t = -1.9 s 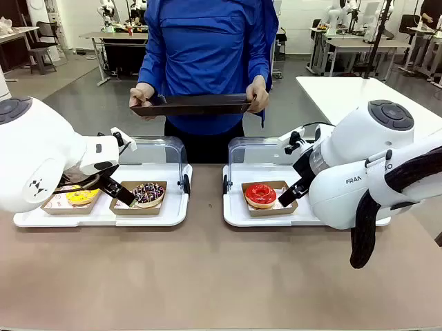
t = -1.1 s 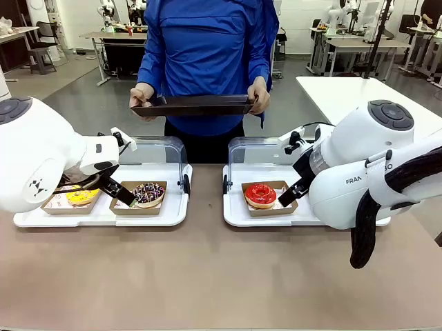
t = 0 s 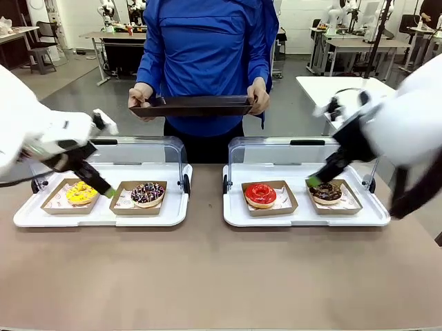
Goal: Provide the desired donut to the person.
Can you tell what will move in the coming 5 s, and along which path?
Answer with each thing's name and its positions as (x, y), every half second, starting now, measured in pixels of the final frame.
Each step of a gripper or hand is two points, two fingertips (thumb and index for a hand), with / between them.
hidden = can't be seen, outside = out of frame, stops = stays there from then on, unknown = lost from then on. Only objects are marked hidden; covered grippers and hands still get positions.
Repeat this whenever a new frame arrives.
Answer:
black serving tray: (191, 106) (191, 107) (192, 107) (192, 106) (193, 106) (191, 106) (191, 106) (190, 106) (189, 107) (187, 107) (202, 107)
hand on the left: (144, 102)/(147, 106) (144, 102)/(148, 107) (145, 102)/(148, 107) (145, 102)/(148, 106) (145, 102)/(148, 106) (144, 103)/(147, 107) (143, 103)/(146, 107) (142, 103)/(145, 107) (140, 104)/(144, 108) (138, 103)/(142, 108) (147, 97)/(148, 122)
hand on the right: (251, 101)/(249, 112) (252, 102)/(250, 113) (253, 103)/(251, 113) (253, 103)/(251, 113) (253, 102)/(251, 112) (252, 102)/(250, 112) (251, 102)/(249, 112) (250, 103)/(249, 113) (249, 103)/(248, 113) (248, 103)/(248, 113) (257, 100)/(261, 110)
robot's left gripper: (109, 194)/(91, 176) (29, 168)/(21, 149) outside outside outside outside stops
robot's right gripper: (333, 162)/(316, 181) (393, 139)/(388, 161) (396, 122)/(390, 143) (397, 115)/(390, 137) (401, 110)/(394, 132) (410, 105)/(400, 127) (412, 101)/(401, 123) (412, 99)/(398, 120) stops

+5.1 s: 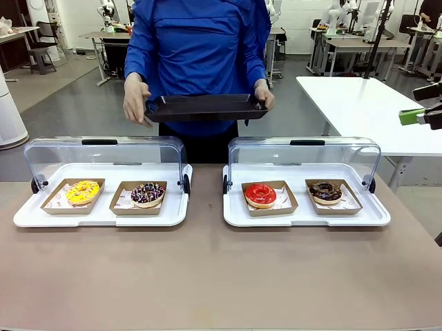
black serving tray: (206, 108) (224, 104) (225, 105) (222, 108) (218, 108) stops
hand on the left: (149, 95)/(150, 126) (153, 121)/(145, 135) (152, 122)/(143, 136) stops
hand on the right: (260, 99)/(264, 110) (276, 97)/(280, 107) (278, 97)/(282, 107) (276, 99)/(280, 109) (271, 99)/(277, 108) (269, 98)/(275, 107) stops
robot's left gripper: outside outside outside outside outside (82, 187)/(83, 162) (96, 210)/(105, 187) (109, 212)/(116, 190) (114, 215)/(121, 194) (118, 213)/(120, 208) (117, 215)/(120, 208)

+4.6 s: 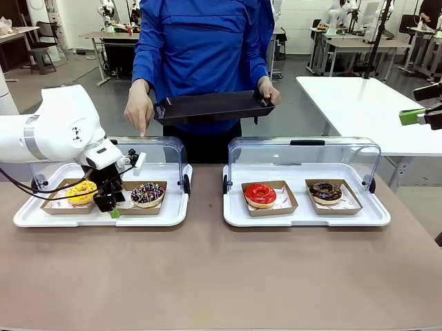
black serving tray: (214, 108) (214, 108) (215, 108) (214, 108) (209, 108) (205, 109) (202, 110) (202, 110) (202, 110) (195, 116) (192, 128)
sprinkled donut in cardboard box: (139, 198) (138, 197) (135, 194) (121, 179) (83, 149) (78, 143) stops
hand on the left: (149, 121)/(142, 136) (149, 121)/(142, 136) (150, 120)/(144, 134) (152, 115)/(154, 127) (159, 108)/(148, 116) (156, 110)/(144, 117) (155, 111)/(142, 117) (153, 111)/(141, 117) (153, 111)/(141, 117) (136, 106)/(127, 120) (126, 111)/(125, 127)
hand on the right: (266, 97)/(272, 105) (266, 97)/(272, 105) (266, 97)/(273, 105) (266, 98)/(272, 105) (263, 99)/(269, 108) (256, 107)/(265, 110) (253, 109)/(264, 111) (252, 109)/(263, 111) (252, 108)/(263, 110) (259, 109)/(265, 118) (260, 119)/(264, 129)
robot's left gripper: (118, 212)/(119, 209) (117, 215)/(119, 210) (116, 207)/(116, 206) (97, 195)/(98, 194) (44, 165)/(44, 165) (37, 159)/(37, 159) stops

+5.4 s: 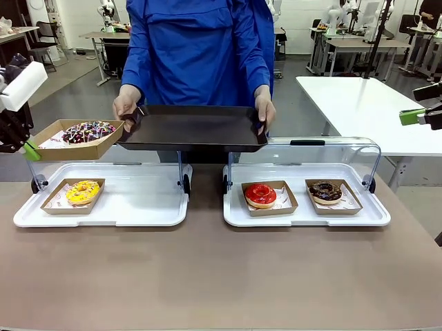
black serving tray: (193, 128) (192, 128) (192, 129) (192, 129) (192, 129) (192, 129) (192, 128) (195, 121) (200, 113) stops
sprinkled donut in cardboard box: (77, 140) (81, 131) (129, 111) (158, 108) (158, 116) (162, 121) (162, 122) (166, 115) (174, 108) stops
hand on the left: (129, 110)/(126, 128) (127, 110)/(126, 128) (127, 111)/(126, 128) (127, 111)/(126, 128) (127, 112)/(126, 129) (127, 112)/(126, 129) (127, 111)/(126, 129) (139, 103)/(135, 120) (148, 103)/(142, 114) stops
hand on the right: (262, 120)/(265, 131) (262, 120)/(266, 132) (262, 120)/(266, 132) (262, 120)/(266, 132) (262, 121)/(266, 132) (262, 121)/(266, 132) (261, 120)/(266, 132) (262, 112)/(266, 126) (258, 108)/(264, 119) (256, 111)/(263, 119) (253, 114)/(261, 120)
robot's left gripper: (36, 158)/(37, 157) (37, 156)/(38, 155) (103, 108)/(103, 107) (135, 119)/(135, 118) (135, 123)/(135, 123) (137, 134)/(142, 122) (134, 132)/(142, 115) stops

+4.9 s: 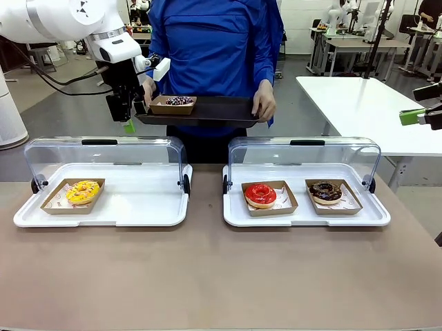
black serving tray: (198, 111) (198, 112) (198, 112) (197, 112) (196, 112) (197, 112) (197, 112) (195, 111) (192, 110) (182, 108) (178, 106)
sprinkled donut in cardboard box: (173, 105) (173, 105) (173, 106) (172, 106) (171, 106) (172, 106) (172, 106) (171, 105) (169, 103) (160, 102) (156, 101)
hand on the left: (148, 104)/(139, 112) (148, 104)/(139, 112) (148, 107)/(138, 113) (147, 109)/(136, 113) (147, 109)/(136, 113) (147, 110)/(136, 113) (147, 110)/(137, 113) (144, 108)/(136, 112) (141, 105)/(134, 110) (132, 102)/(126, 107) (127, 99)/(121, 105)
hand on the right: (253, 114)/(261, 120) (253, 114)/(261, 120) (253, 113)/(261, 119) (253, 113)/(260, 119) (252, 113)/(260, 119) (253, 114)/(260, 119) (253, 113)/(260, 119) (270, 116)/(282, 122) (299, 120)/(317, 126) (316, 129)/(337, 137) (317, 129)/(337, 137)
robot's left gripper: (131, 131)/(142, 114) (131, 131)/(142, 114) (108, 127)/(120, 110) (15, 145)/(31, 119) outside outside outside stops

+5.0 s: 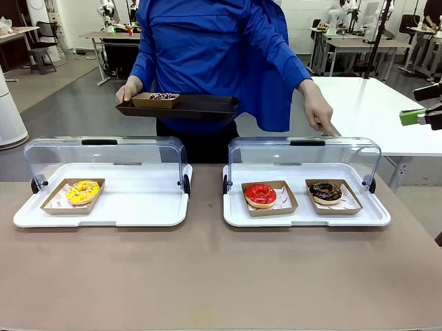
black serving tray: (178, 106) (195, 107) (198, 108) (200, 108) stops
sprinkled donut in cardboard box: (156, 101) (171, 101) (174, 101) (176, 101) stops
dark chocolate donut in cardboard box: (333, 197) (333, 197) (333, 197) (333, 197) (333, 197) (333, 197) (333, 197) (333, 196) (334, 195) (343, 186) (366, 159)
hand on the left: (127, 99)/(121, 105) (143, 101)/(137, 107) (145, 101)/(139, 107) (148, 101)/(141, 107) stops
robot's right gripper: (415, 98)/(401, 119) (415, 98)/(401, 119) (390, 133)/(383, 160) (363, 180)/(366, 207) (352, 196)/(359, 223) (352, 192)/(359, 218) (352, 202)/(355, 212) (349, 206)/(352, 215) (351, 210)/(351, 210) (364, 201)/(365, 202) (407, 176)/(407, 177)

